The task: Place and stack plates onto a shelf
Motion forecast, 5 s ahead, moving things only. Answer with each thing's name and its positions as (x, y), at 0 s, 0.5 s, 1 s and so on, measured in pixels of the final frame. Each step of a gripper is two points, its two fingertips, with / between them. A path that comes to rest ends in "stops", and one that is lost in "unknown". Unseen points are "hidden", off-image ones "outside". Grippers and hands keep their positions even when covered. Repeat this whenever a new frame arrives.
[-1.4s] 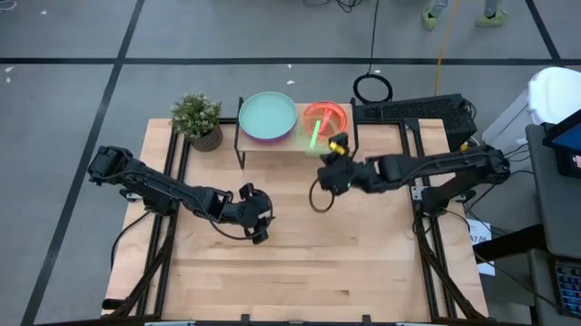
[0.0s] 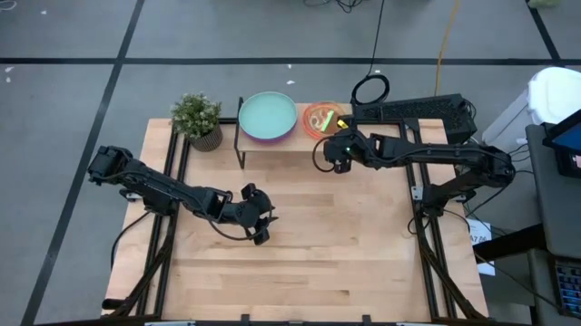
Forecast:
robot's left gripper: (275, 208)/(277, 218) (275, 208)/(278, 218) (275, 208)/(278, 218) (275, 208)/(278, 218) (269, 219)/(269, 221) (254, 228)/(254, 228) (250, 220)/(250, 220) (240, 211)/(240, 211) stops
robot's right gripper: (329, 136)/(329, 136) (329, 136)/(329, 136) (326, 137)/(327, 134) (330, 152)/(333, 144) (347, 180)/(348, 176) (350, 199)/(350, 199) (352, 201)/(352, 201) stops

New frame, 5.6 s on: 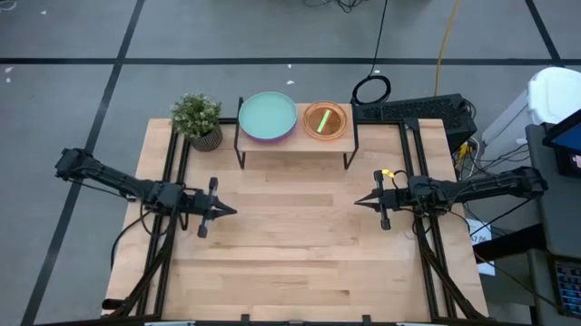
robot's left gripper: (237, 213)/(237, 213) (234, 212)/(234, 212) (227, 206)/(227, 206) (225, 200)/(225, 201) (226, 197)/(226, 197) stops
robot's right gripper: (354, 203)/(354, 203) (354, 202)/(354, 202) (357, 196)/(357, 196) (361, 188)/(361, 188) stops

